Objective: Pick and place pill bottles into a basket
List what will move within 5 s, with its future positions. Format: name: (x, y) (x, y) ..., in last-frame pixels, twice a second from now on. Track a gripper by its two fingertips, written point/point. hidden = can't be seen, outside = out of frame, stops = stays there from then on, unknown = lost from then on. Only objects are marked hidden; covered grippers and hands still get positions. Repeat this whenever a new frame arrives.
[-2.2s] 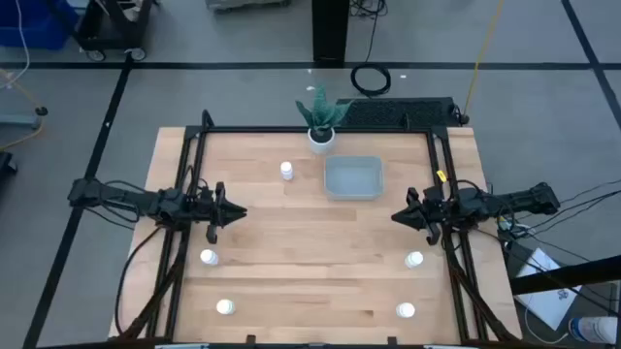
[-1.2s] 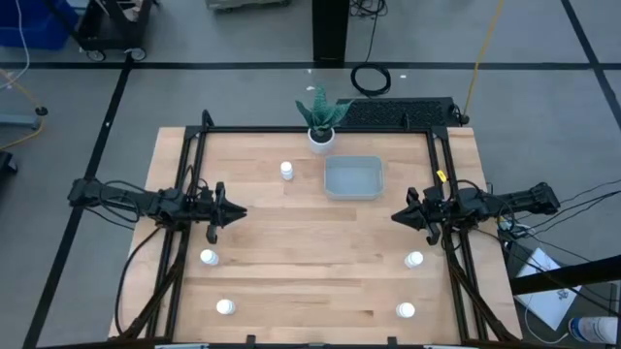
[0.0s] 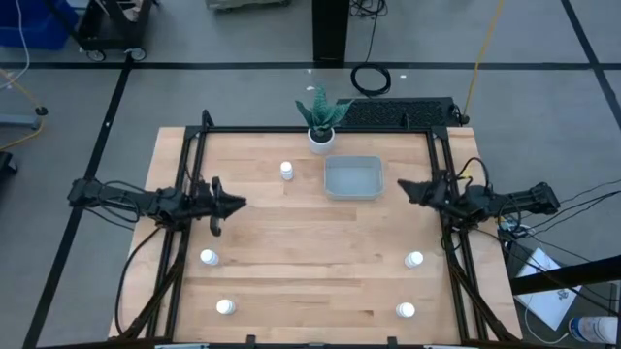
robot's left gripper: (246, 199)/(247, 202) (236, 179)/(235, 179) (231, 170)/(229, 170) (230, 170)/(228, 169) (231, 172)/(229, 172) (236, 176)/(235, 176) stops
robot's right gripper: (396, 183)/(396, 183) (402, 173)/(402, 173) (412, 169)/(412, 168) (353, 186)/(353, 179) (377, 230)/(384, 223) (408, 250)/(422, 246) (404, 258)/(422, 254) (407, 261)/(425, 258) (405, 263)/(421, 259) (407, 263)/(419, 261) (403, 266)/(412, 264)

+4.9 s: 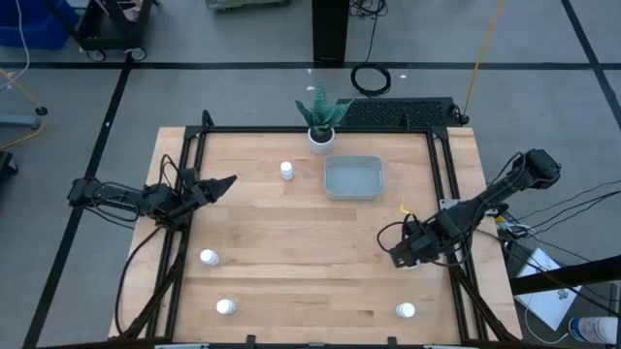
white pill bottle: (412, 261) (379, 239) (365, 203) (366, 163) (370, 142) (355, 139) (343, 137) hidden hidden hidden hidden
robot's left gripper: (237, 177)/(236, 177) (237, 177)/(237, 178) (244, 188)/(244, 190) (245, 193)/(246, 196) stops
robot's right gripper: (406, 265)/(415, 264) (379, 243)/(385, 243) (366, 207)/(369, 209) (371, 170)/(370, 167) (380, 142)/(383, 138) (357, 133)/(362, 128) (345, 144)/(352, 140) (356, 160)/(363, 156) (360, 166)/(366, 161) (363, 175)/(369, 169) (366, 177)/(372, 171)

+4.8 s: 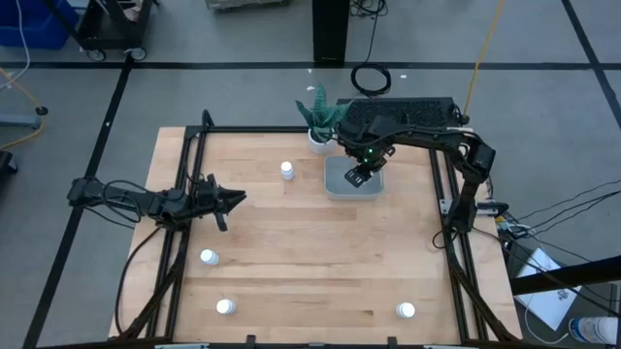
robot's right gripper: (365, 178)/(372, 172) (365, 176)/(370, 170) (365, 180)/(371, 174) (362, 182)/(369, 174) (361, 179)/(370, 169) (362, 168)/(372, 162) (368, 198)/(374, 190) (394, 261)/(395, 246) (392, 297)/(400, 283) (396, 303)/(411, 294) (399, 306)/(416, 300)

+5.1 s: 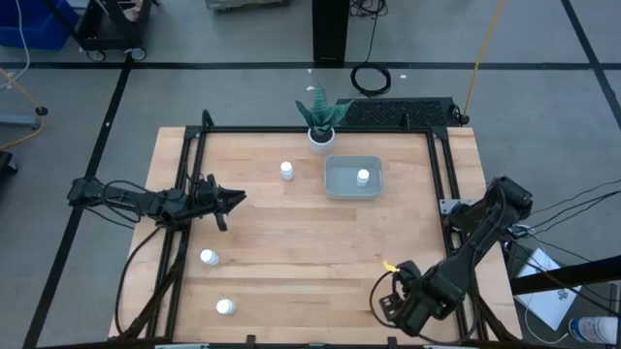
white pill bottle: hidden hidden hidden hidden hidden (391, 302) (368, 261) (344, 210) (343, 163) (340, 126) (328, 125)
robot's right gripper: (399, 306)/(415, 300) (403, 314)/(420, 307) (401, 313)/(417, 307) (401, 316)/(416, 310) (405, 315)/(414, 311) (395, 304)/(404, 301) (370, 262)/(376, 260) (352, 215)/(356, 212) (355, 170)/(358, 166) (352, 129)/(354, 126) (334, 127)/(338, 125)

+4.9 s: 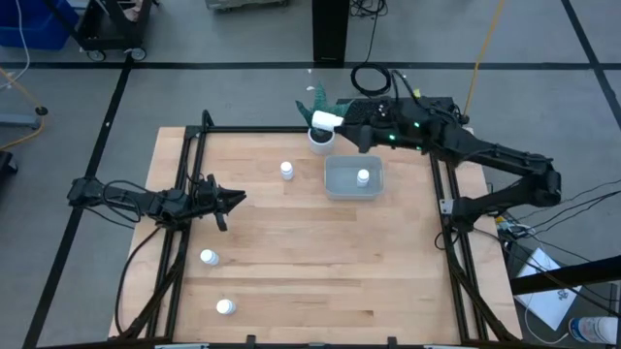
white pill bottle: (328, 122) (330, 138) hidden hidden hidden hidden hidden (372, 187) (372, 189) (372, 190) hidden
robot's right gripper: (338, 125)/(341, 123) (335, 139)/(340, 135) (361, 155)/(367, 149) (365, 172)/(371, 165) (373, 181)/(379, 175) (372, 184)/(378, 178) (371, 187)/(376, 180) (372, 188)/(377, 181) (371, 192)/(376, 184) (372, 193)/(378, 185) (372, 186)/(379, 178)

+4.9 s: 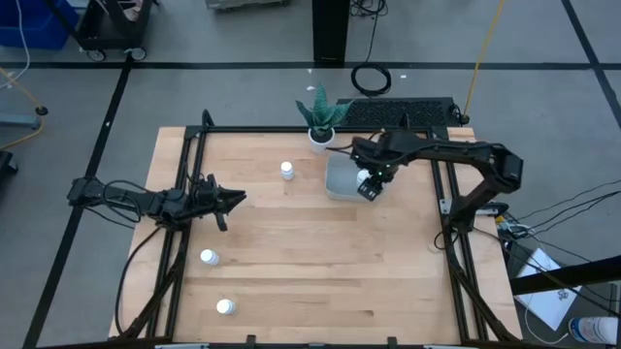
robot's left gripper: (245, 193)/(246, 196) (245, 193)/(246, 196) (245, 193)/(246, 196) (245, 193)/(246, 196) (245, 193)/(246, 196) (245, 193)/(246, 196) (245, 193)/(246, 196) (239, 182)/(239, 184) (203, 149)/(200, 150) (222, 125)/(223, 128) (262, 130)/(274, 133)
robot's right gripper: (372, 188)/(379, 179) (366, 183)/(366, 183) (370, 203)/(370, 203) (386, 206)/(386, 206) (393, 210)/(393, 210) stops

